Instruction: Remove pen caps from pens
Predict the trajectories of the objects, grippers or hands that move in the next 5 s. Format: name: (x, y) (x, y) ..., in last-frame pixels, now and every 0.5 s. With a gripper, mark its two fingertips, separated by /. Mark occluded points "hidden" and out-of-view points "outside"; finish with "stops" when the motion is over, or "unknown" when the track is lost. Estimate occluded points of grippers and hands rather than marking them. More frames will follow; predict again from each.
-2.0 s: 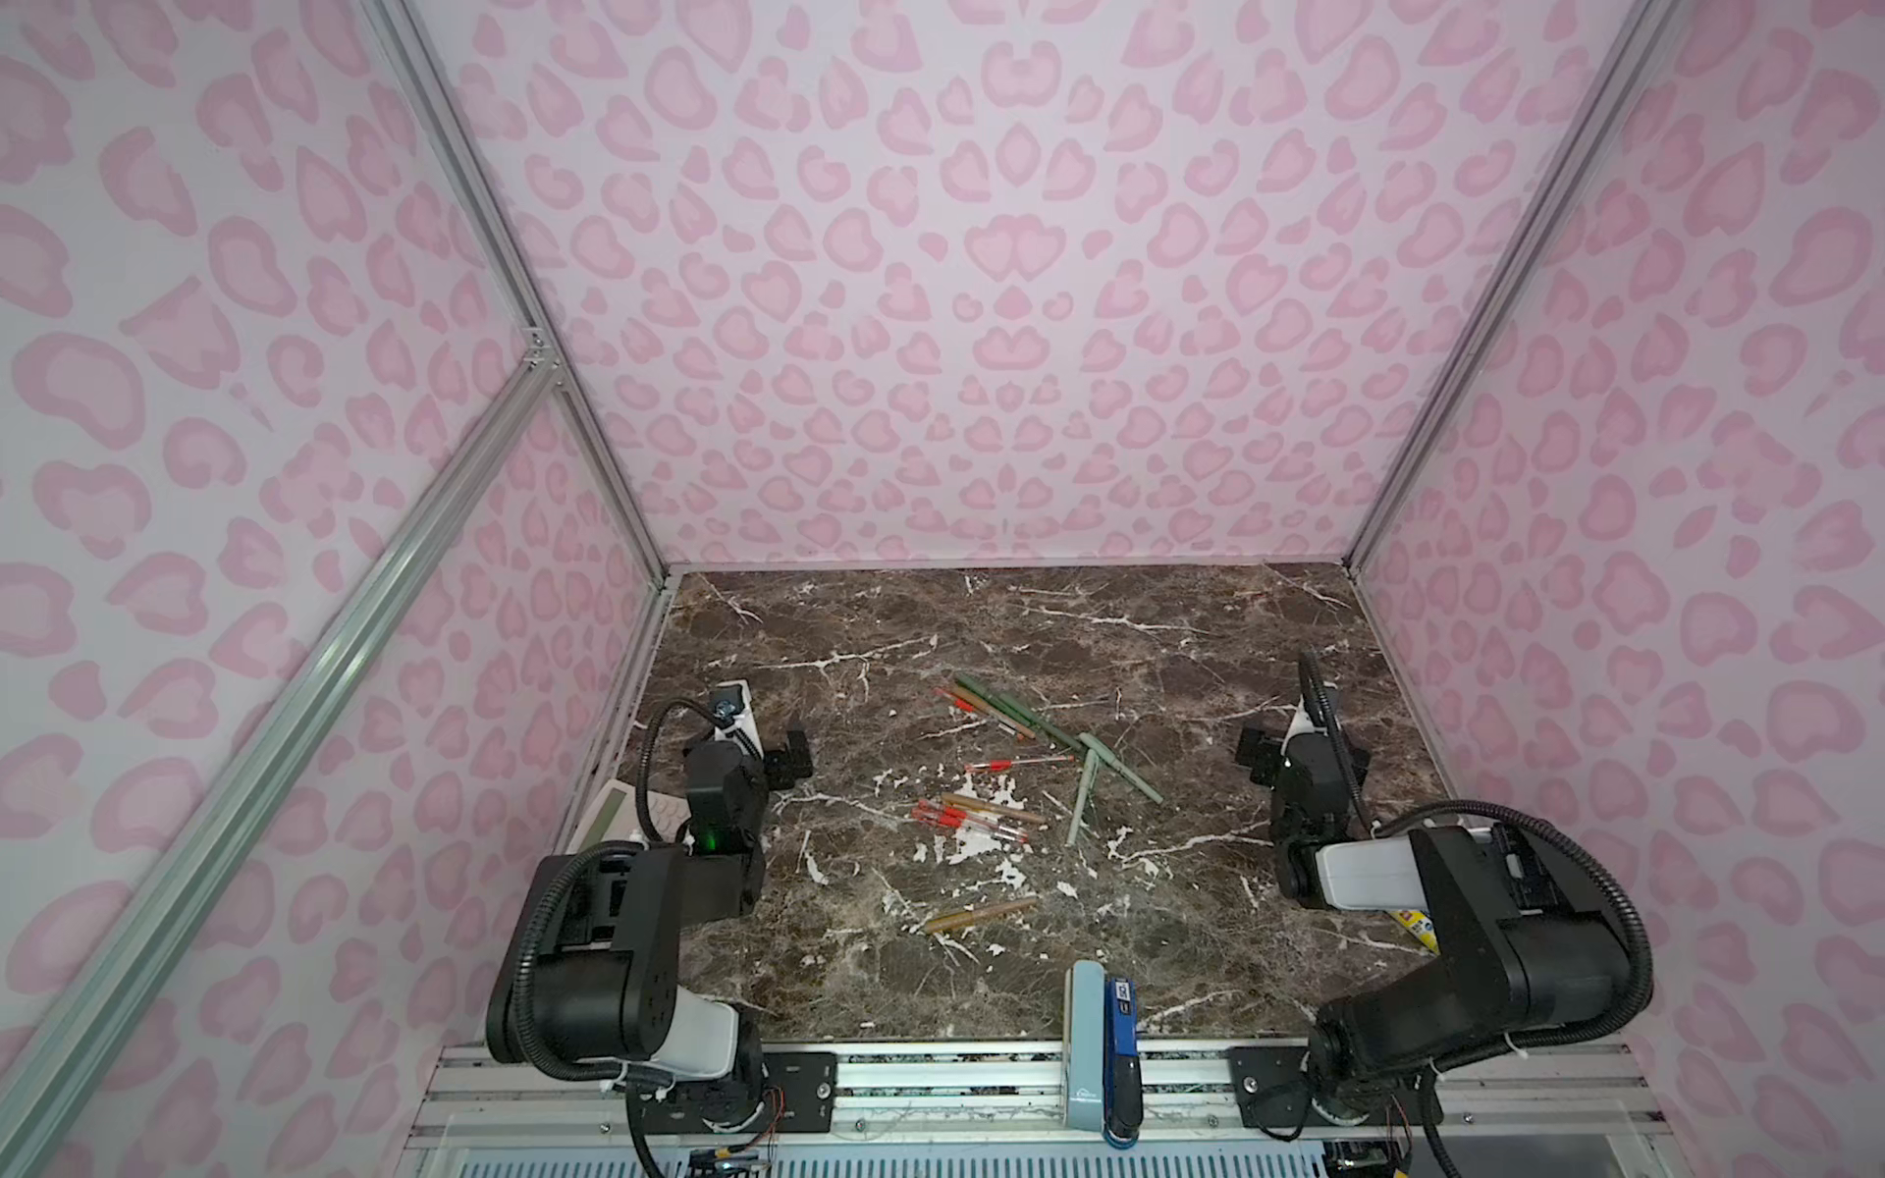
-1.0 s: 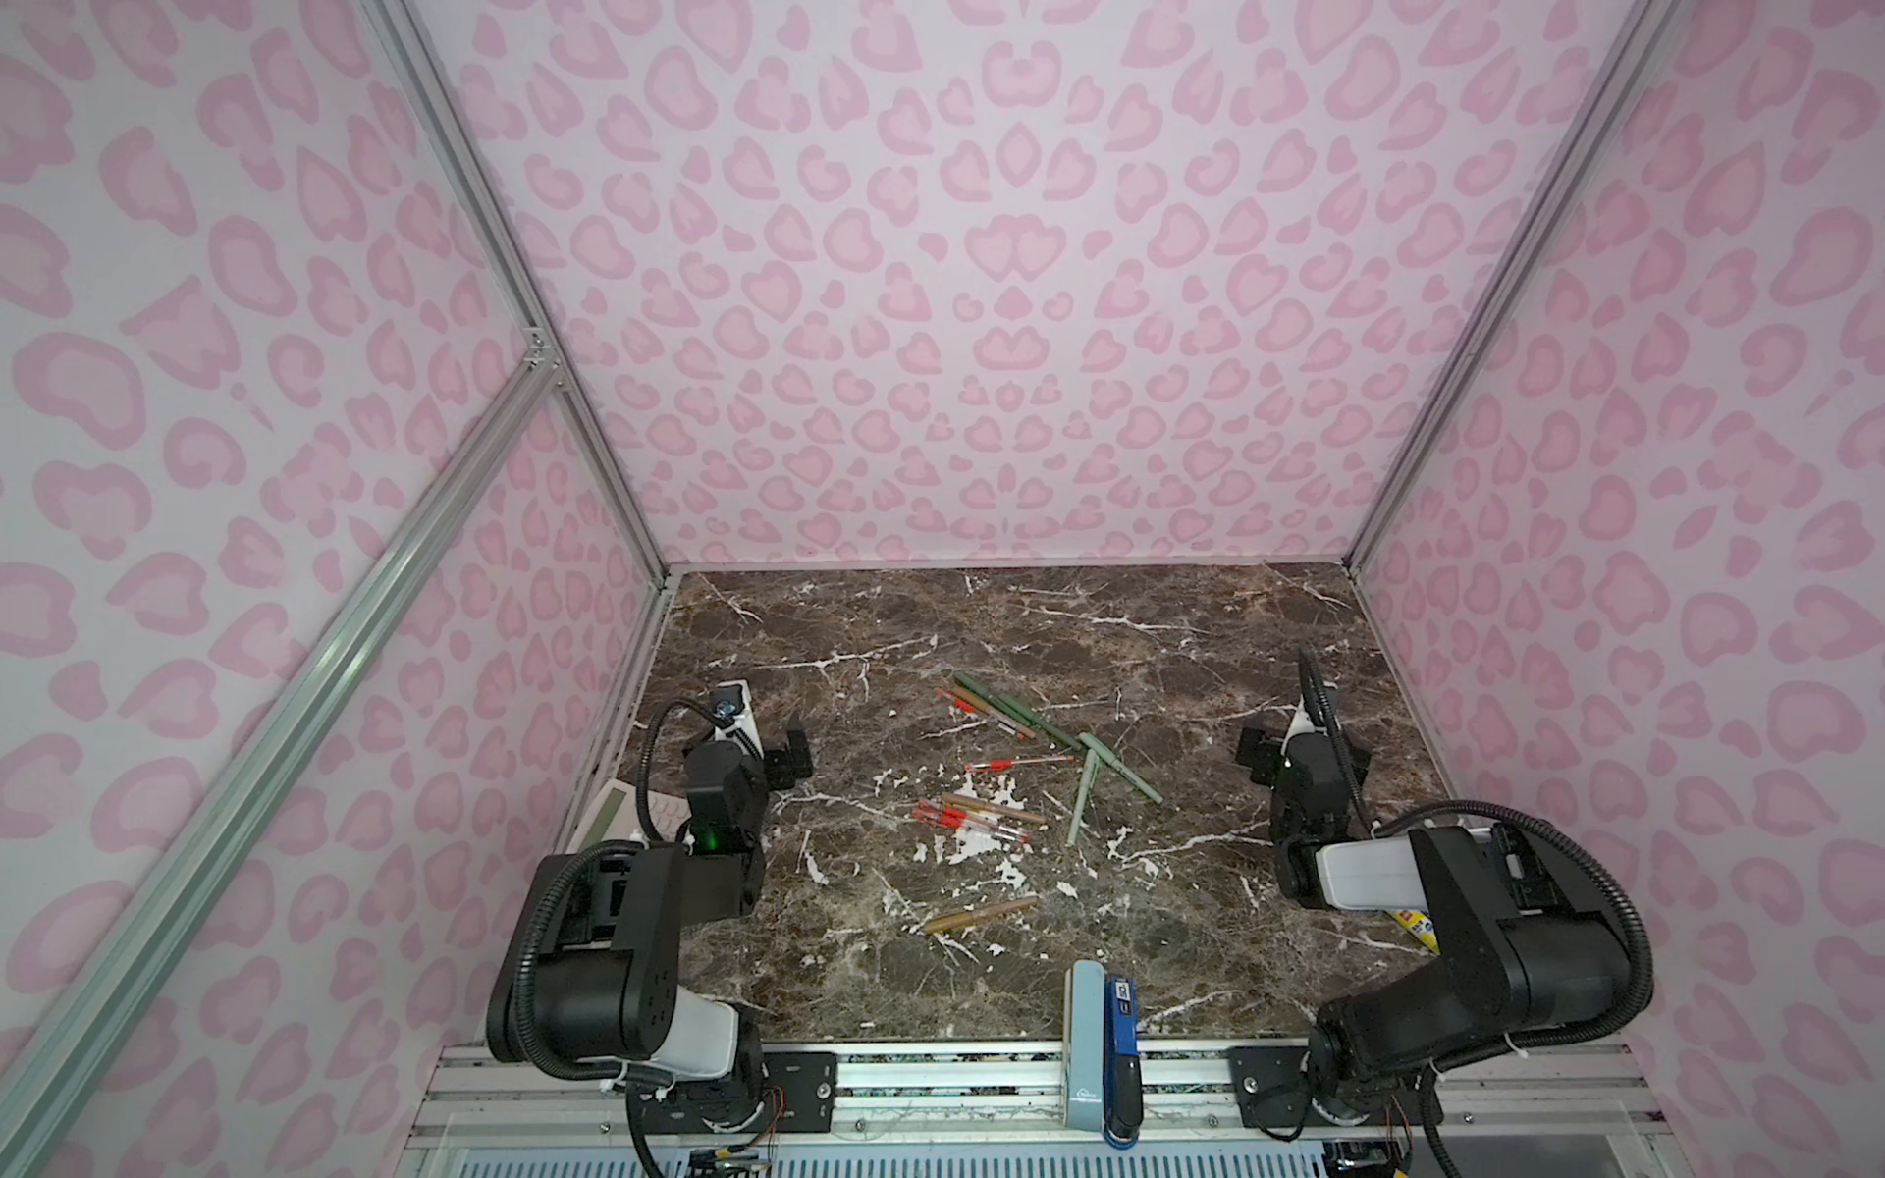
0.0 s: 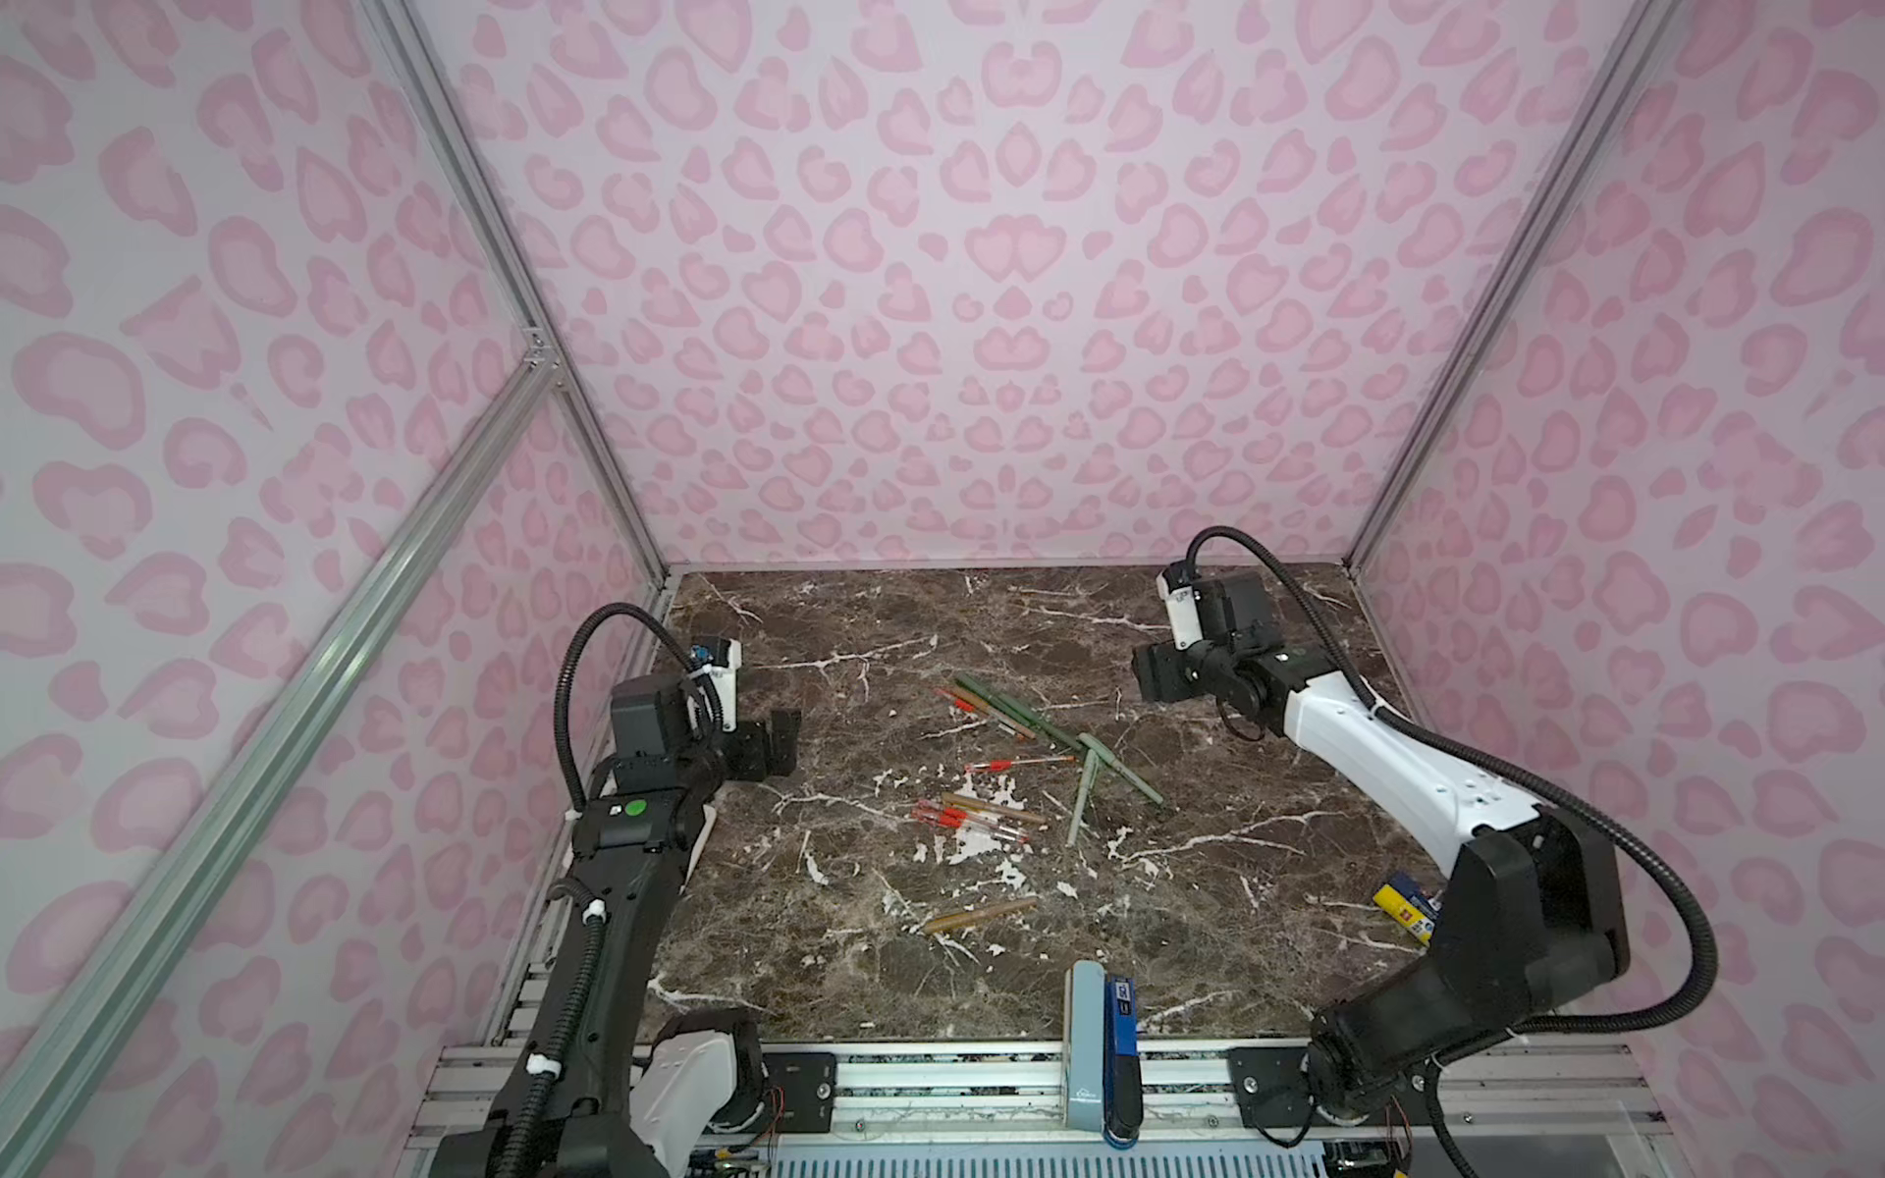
light green pen body: (1131, 777) (1131, 777) (1131, 777) (1131, 777) (1143, 789) (1152, 786) (1103, 759) (981, 732) (932, 727) stops
light green pen cap: (1096, 748) (1096, 748) (1096, 748) (1104, 745) hidden hidden (1081, 719) (963, 688) (914, 683) stops
robot's left gripper: (722, 710)/(799, 714) (732, 714)/(806, 721) (727, 715)/(800, 719) (726, 710)/(799, 714) (727, 708)/(800, 712) (731, 705)/(803, 710) (770, 618)/(840, 627) (871, 671)/(917, 669) (913, 666)/(932, 665) stops
robot's right gripper: (1137, 664)/(1198, 649) (1098, 726)/(1133, 712) (1096, 742)/(1116, 734) (1099, 755)/(1115, 748) (1123, 768)/(1135, 762) (1143, 788)/(1148, 786) (1114, 733)/(1118, 731) (969, 732)/(974, 730) (925, 730)/(930, 728) stops

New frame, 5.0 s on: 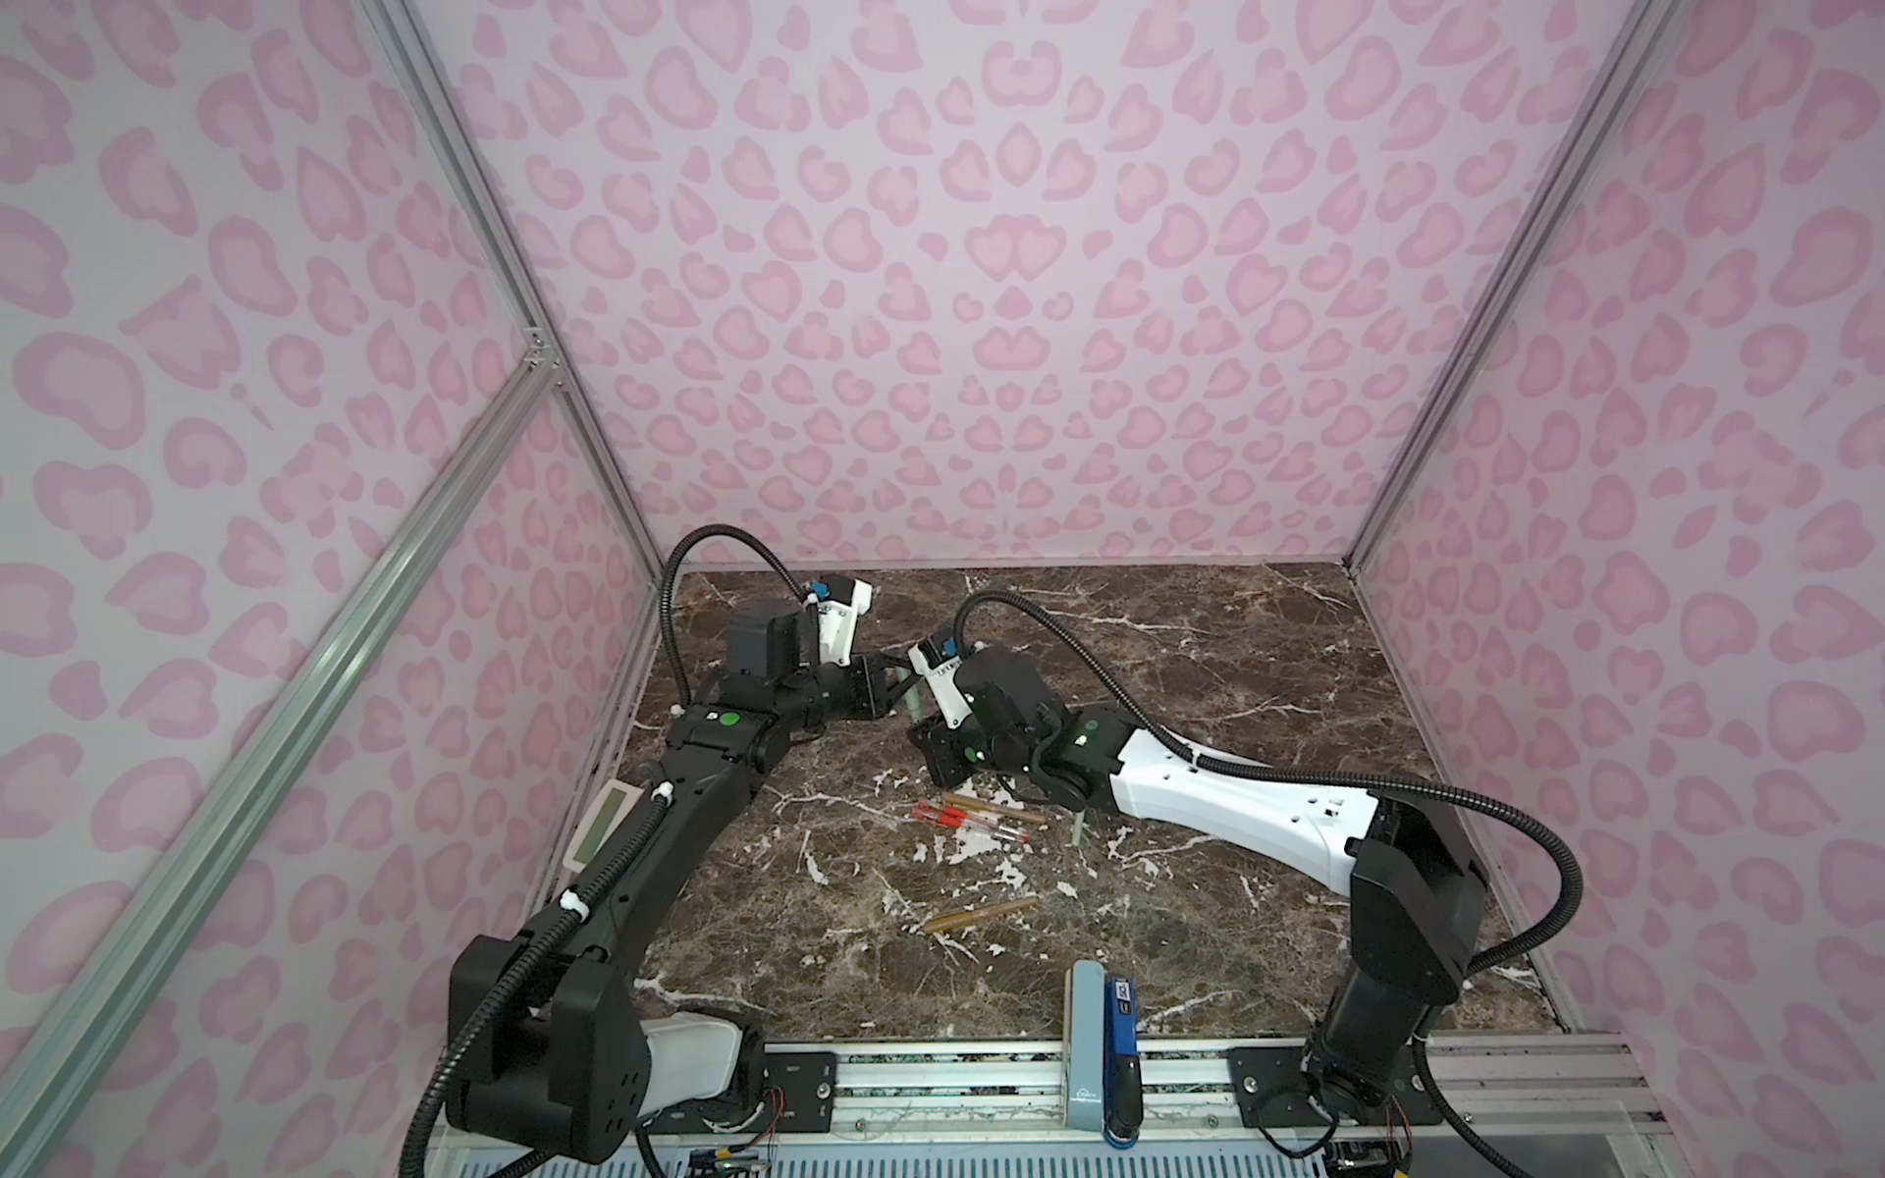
light green pen body: (922, 724) (1021, 759) (1102, 738) (1157, 741) (1211, 745) stops
light green pen cap: (901, 680) (839, 646) (800, 650) (783, 679) (766, 707) stops
robot's left gripper: (912, 667)/(919, 667) (839, 608)/(846, 607) (774, 635)/(783, 635) (768, 671)/(776, 671) (767, 698)/(775, 698) (761, 705)/(778, 705) (733, 671)/(779, 670) (738, 716)/(807, 719) (717, 714)/(792, 712) stops
robot's right gripper: (915, 734)/(920, 731) (986, 803)/(990, 801) (1137, 735)/(1143, 735) (1208, 727)/(1213, 728) (1205, 741)/(1210, 741) (1204, 749)/(1208, 749) (1209, 753)/(1214, 753) (1208, 744)/(1224, 745) (1170, 742)/(1201, 743) (1091, 785)/(1119, 783) (1083, 808)/(1105, 805)

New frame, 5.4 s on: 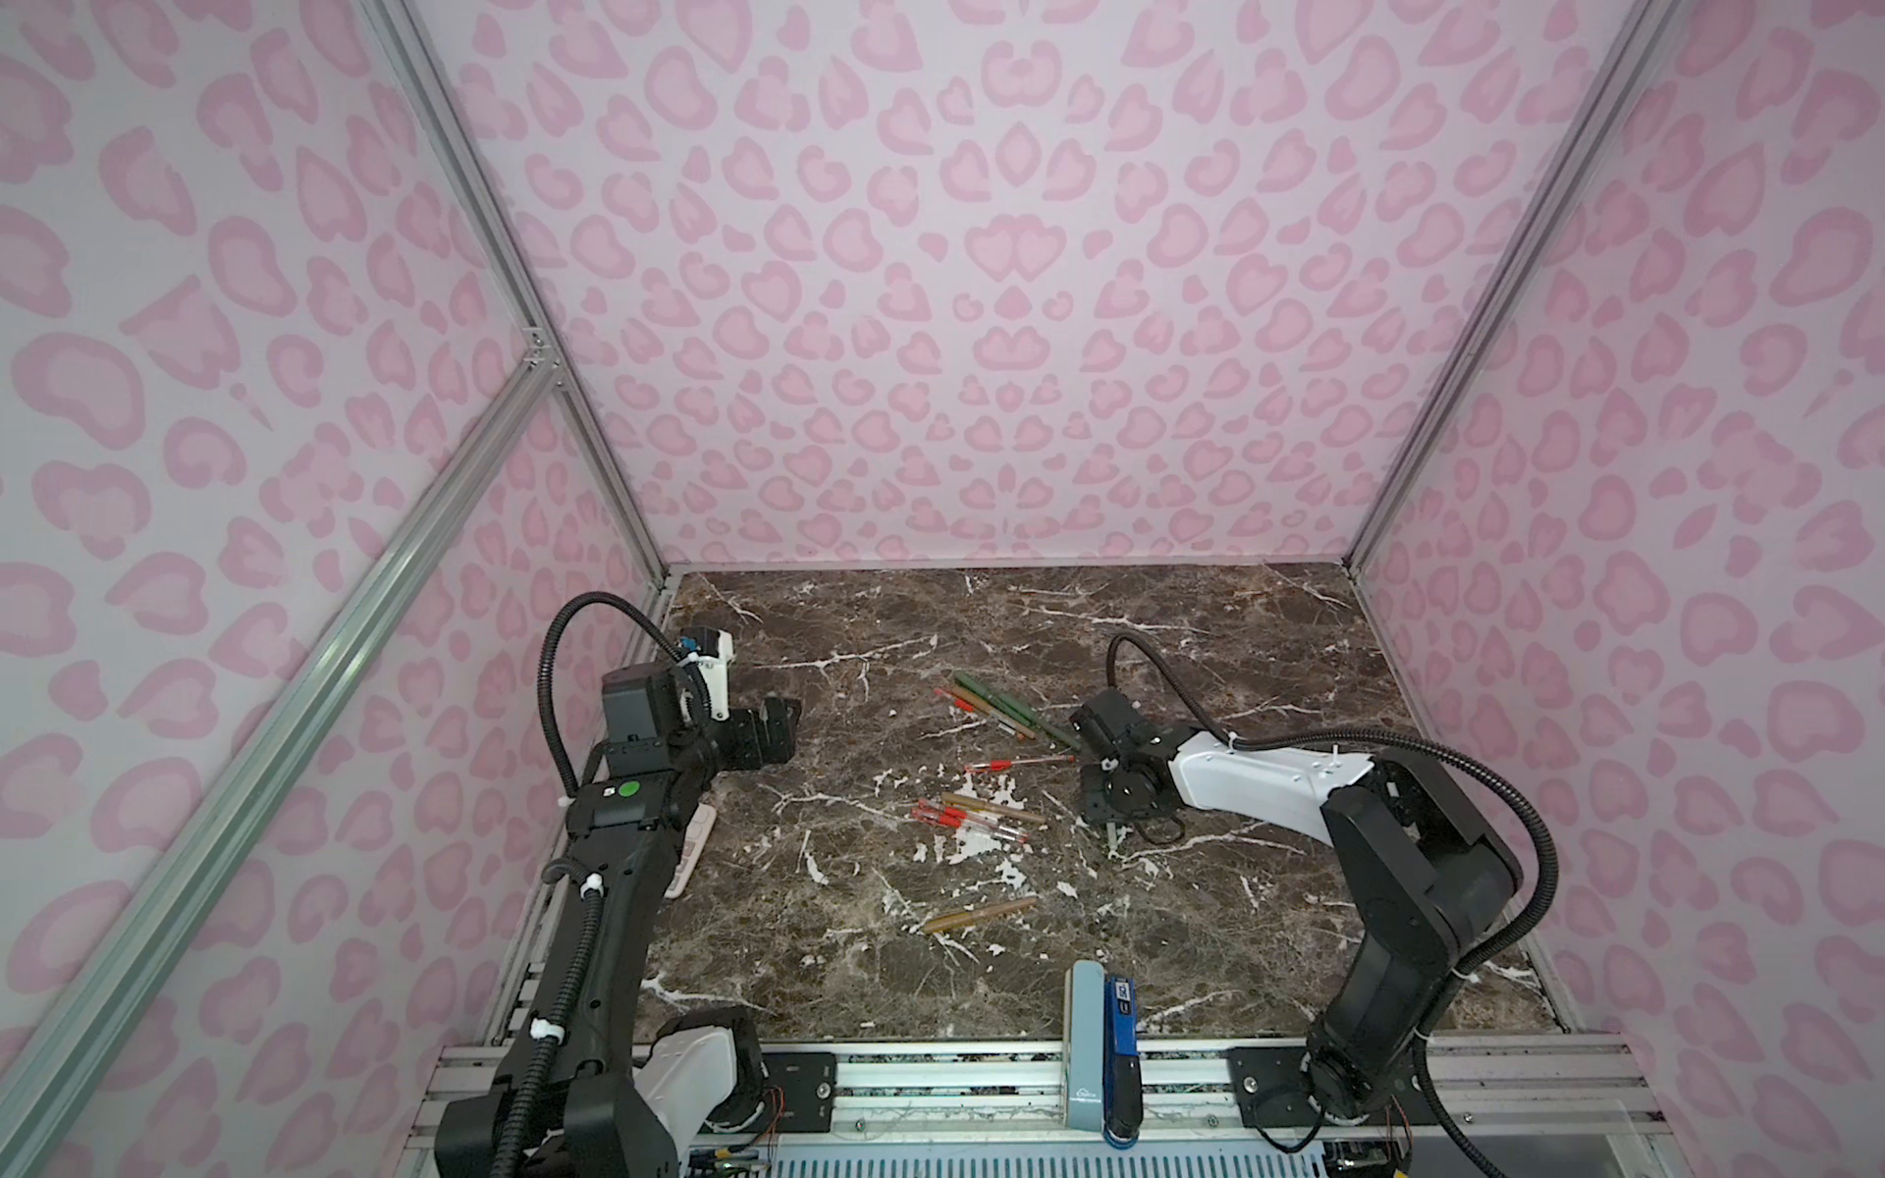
light green pen body: (1107, 816) (1135, 821) (1125, 798) (1019, 751) (925, 754) (897, 757) (886, 757) (881, 757) (872, 754) (928, 810) (1031, 779)
light green pen cap: hidden hidden (1110, 751) (1004, 704) (908, 712) (882, 715) (871, 713) (866, 710) (857, 707) (828, 692) (801, 680)
robot's left gripper: (725, 709)/(797, 706) (725, 708)/(797, 705) (732, 702)/(803, 699) (770, 690)/(829, 686) (849, 703)/(890, 701) (867, 706)/(895, 703) (876, 699)/(882, 699) (872, 700)/(878, 700) (861, 698)/(867, 697) (823, 666)/(829, 665) (794, 657)/(801, 655)
robot's right gripper: (1105, 804)/(1118, 804) (1132, 811)/(1140, 811) (1118, 784)/(1123, 784) (1014, 748)/(1019, 747) (919, 748)/(924, 746) (887, 755)/(892, 753) (876, 762)/(889, 755) (876, 771)/(885, 766) (872, 772)/(875, 770) (927, 825)/(931, 823) (1005, 776)/(1009, 774)

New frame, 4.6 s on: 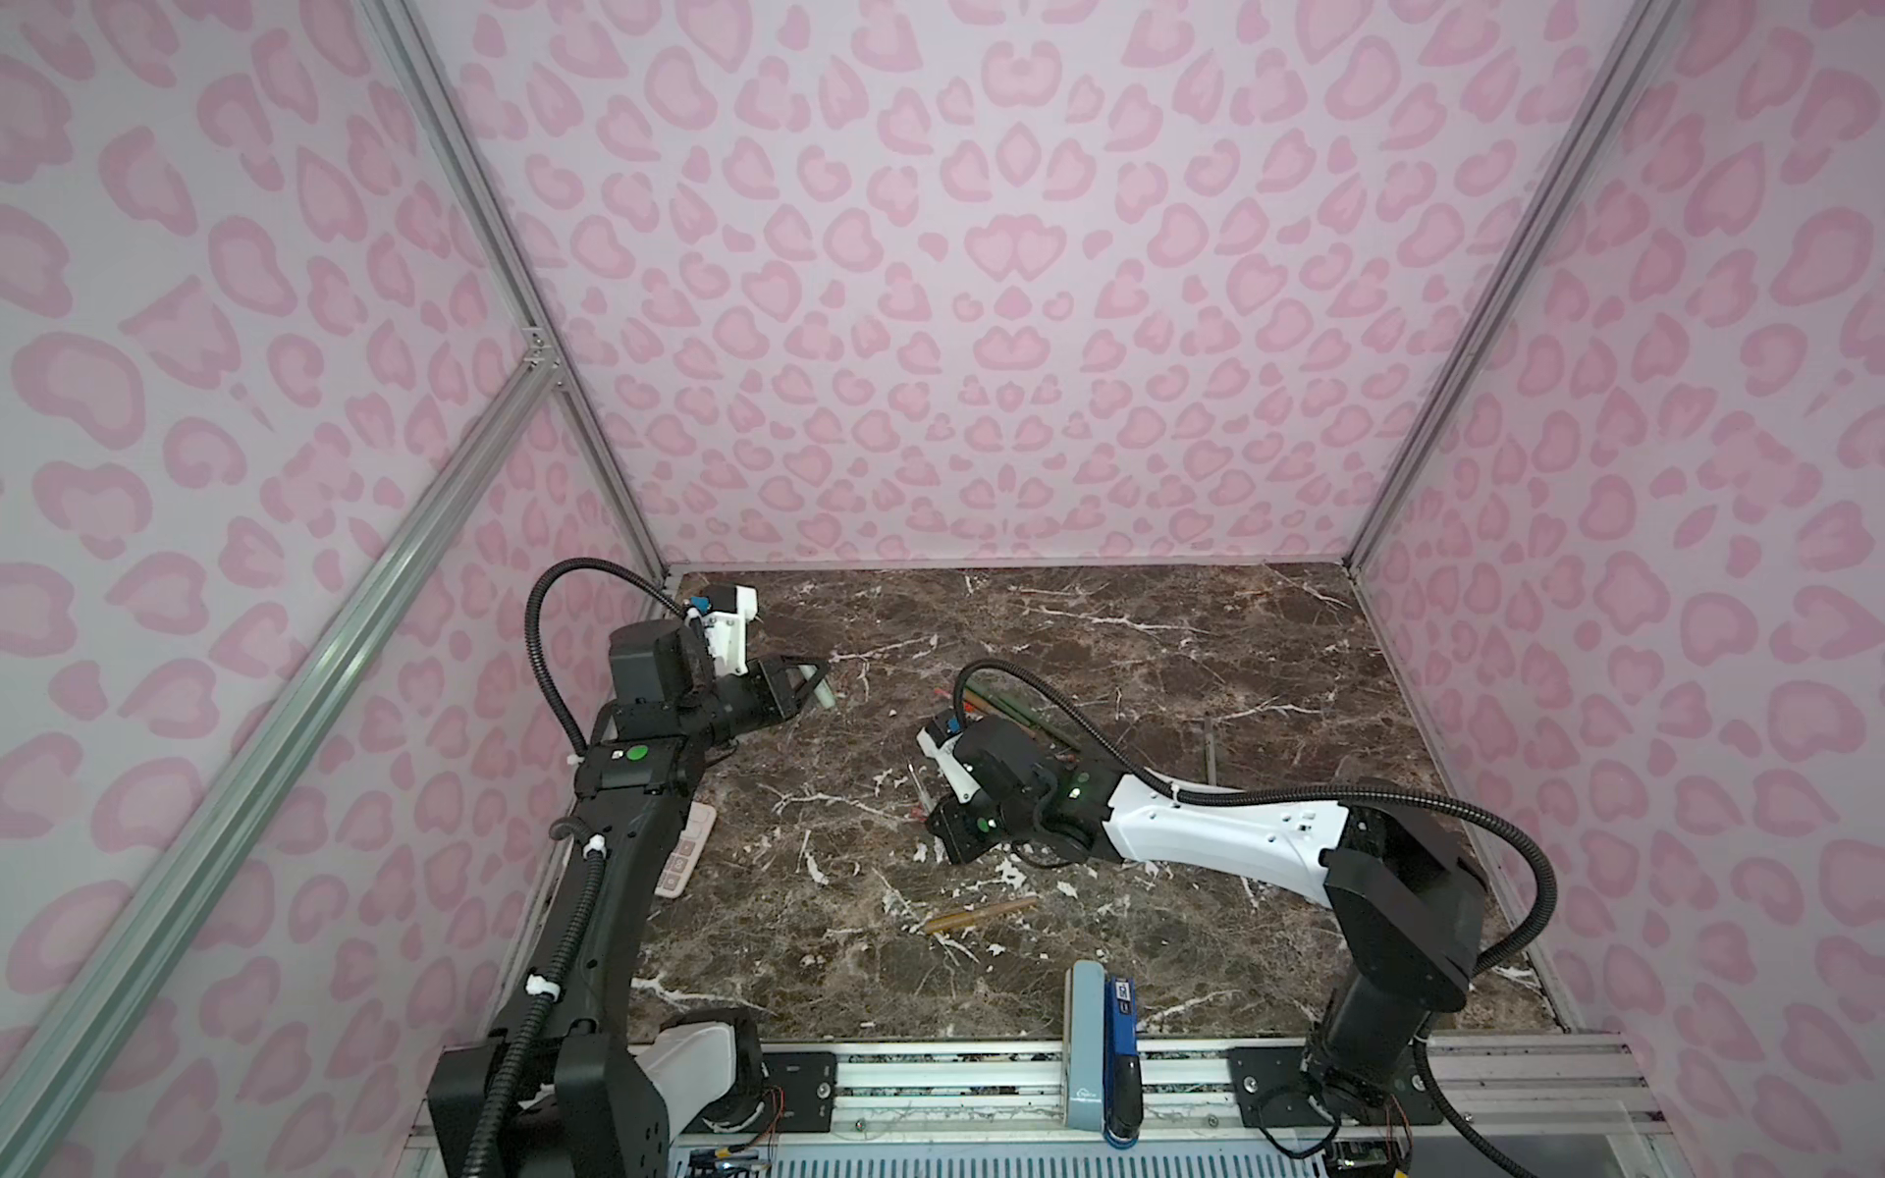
light green pen body: (939, 822) (1054, 768) (1168, 760) (1202, 772) (1206, 770) (1207, 767) (1208, 761) (1208, 751) hidden (1192, 740) (1190, 746)
light green pen cap: (822, 689) (796, 678) (787, 696) (783, 710) (783, 710) (783, 710) (788, 710) (791, 710) hidden (792, 710) (792, 710)
robot's left gripper: (819, 665)/(826, 663) (788, 661)/(796, 659) (791, 684)/(800, 683) (789, 695)/(798, 695) (790, 701)/(798, 701) (787, 699)/(796, 699) (781, 690)/(798, 690) (751, 669)/(801, 667) (744, 703)/(820, 703) stops
robot's right gripper: (932, 821)/(935, 819) (1034, 769)/(1038, 768) (1167, 779)/(1171, 779) (1195, 795)/(1199, 795) (1199, 797)/(1203, 797) (1202, 795)/(1206, 796) (1200, 787)/(1205, 788) (1213, 771)/(1217, 772) (1190, 742)/(1194, 742) stops

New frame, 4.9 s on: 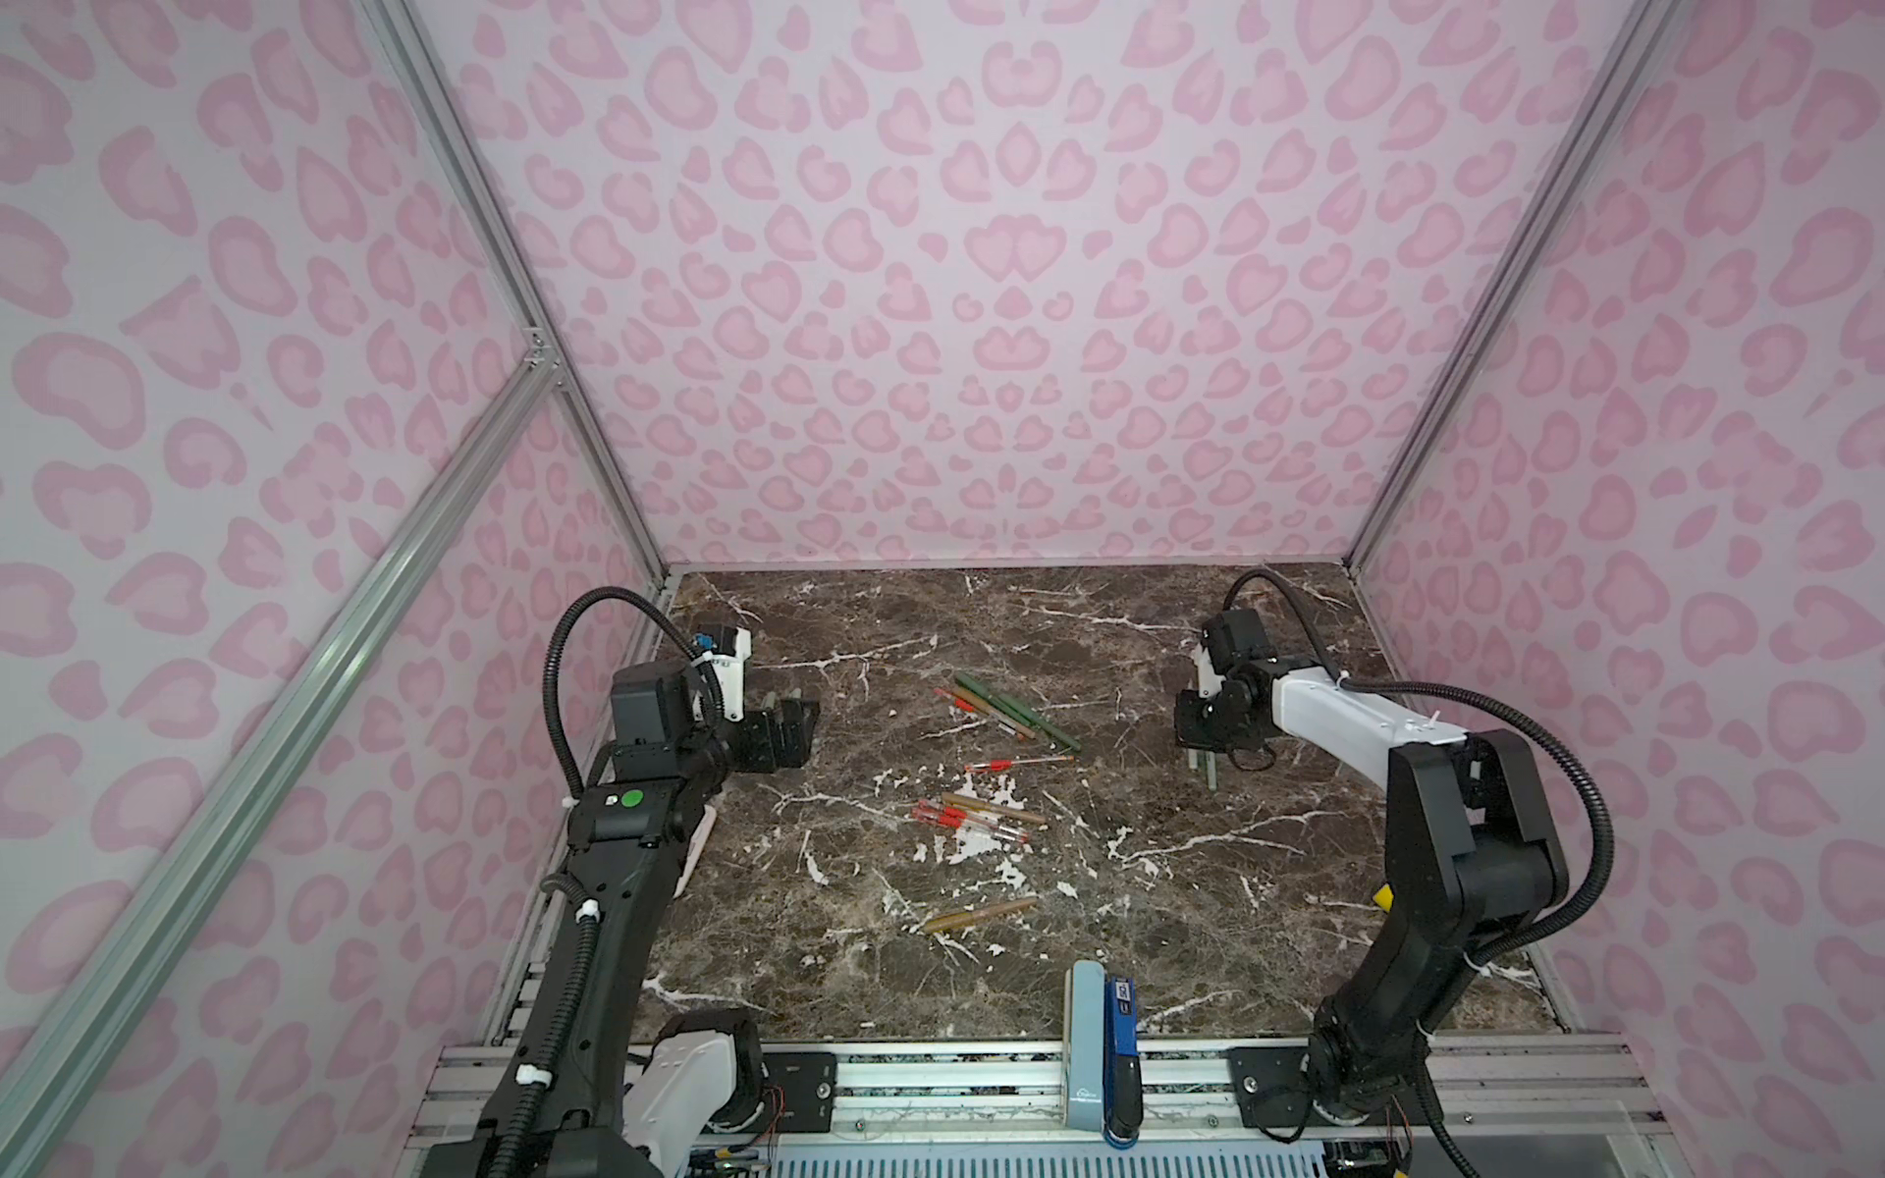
tan pen body: (993, 913) (993, 913) (993, 913) (993, 913) (993, 913) (993, 913) (996, 909) (994, 874) (976, 807) (941, 763) (901, 761)
tan pen cap: (942, 922) (942, 922) (942, 922) (942, 922) (942, 922) (942, 922) (944, 913) (941, 864) (935, 774) (917, 720) (882, 719)
robot's left gripper: (743, 705)/(816, 706) (739, 703)/(812, 704) (740, 704)/(812, 705) (741, 703)/(813, 704) (737, 702)/(809, 702) (734, 701)/(806, 701) (730, 701)/(803, 700) (729, 698)/(801, 696) (767, 695)/(827, 690) (815, 698)/(860, 700) (846, 707)/(881, 710)
robot's right gripper: (1186, 737)/(1190, 737) (1187, 752)/(1192, 753) (1176, 734)/(1200, 736) (1078, 804)/(1106, 784) (1014, 905)/(1019, 866) (996, 928)/(994, 891) (990, 915)/(990, 909) (988, 874)/(989, 870) (974, 801)/(976, 799) (943, 759)/(946, 757) (889, 764)/(892, 762)

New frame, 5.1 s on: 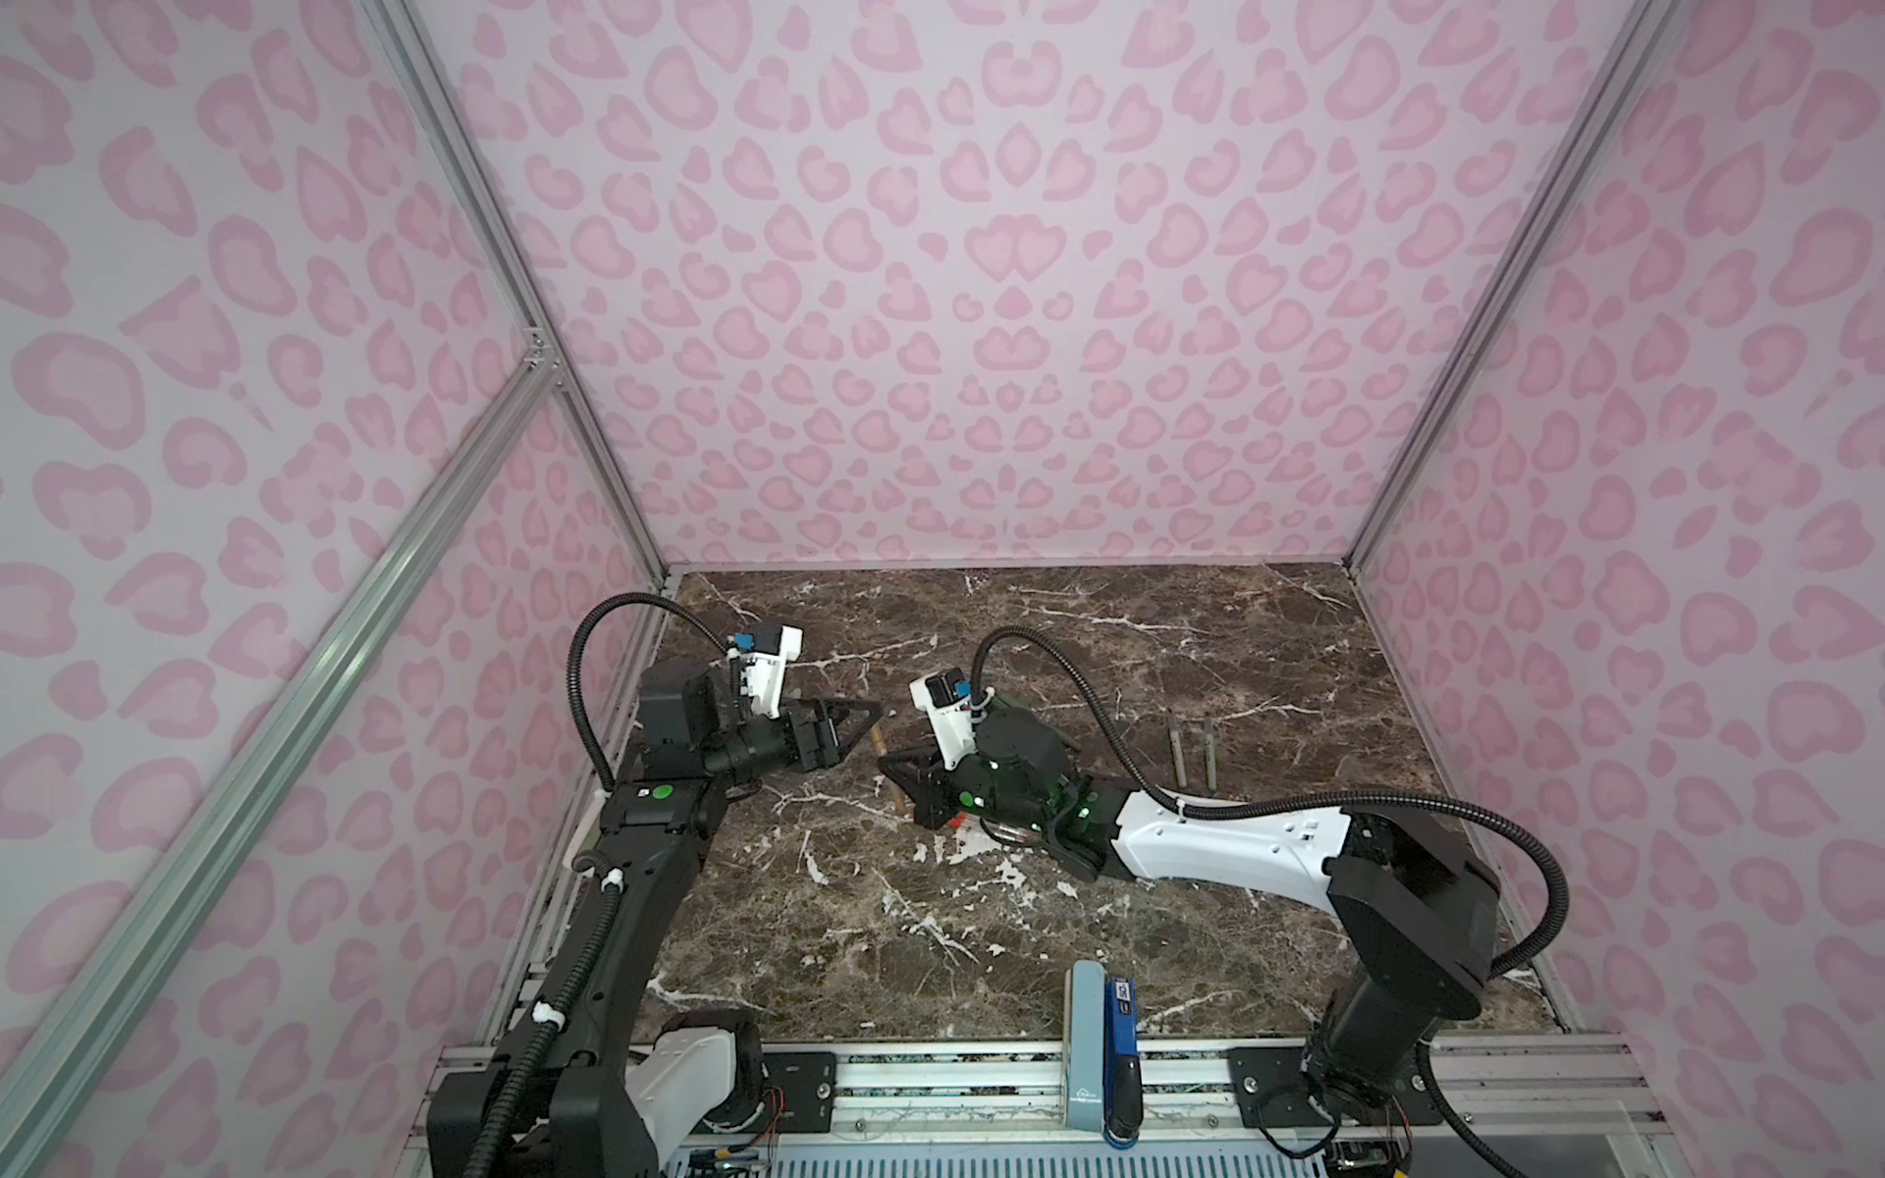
tan pen body: (892, 763) (881, 763) (872, 760) (877, 773) (950, 793) (1023, 761) (1147, 753) (1196, 770) stops
tan pen cap: (875, 722) (863, 722) (857, 719) (857, 729) (829, 698) (817, 682) (823, 678) (825, 691) (825, 709) stops
robot's left gripper: (849, 708)/(880, 709) (861, 707)/(866, 707) (858, 705)/(864, 705) (855, 714)/(861, 714) (828, 687)/(834, 686) (802, 667)/(810, 665) (823, 670)/(831, 669) (825, 691)/(832, 691) (825, 704)/(832, 704) (818, 702)/(838, 700) (796, 681)/(834, 679)
robot's right gripper: (881, 763)/(883, 762) (870, 766)/(872, 764) (856, 766)/(865, 761) (867, 776)/(870, 773) (921, 818)/(925, 815) (1018, 761)/(1021, 759) (1144, 759)/(1148, 758) (1192, 777)/(1197, 777) (1193, 784)/(1198, 784) (1195, 783)/(1199, 783) (1191, 762)/(1196, 762)

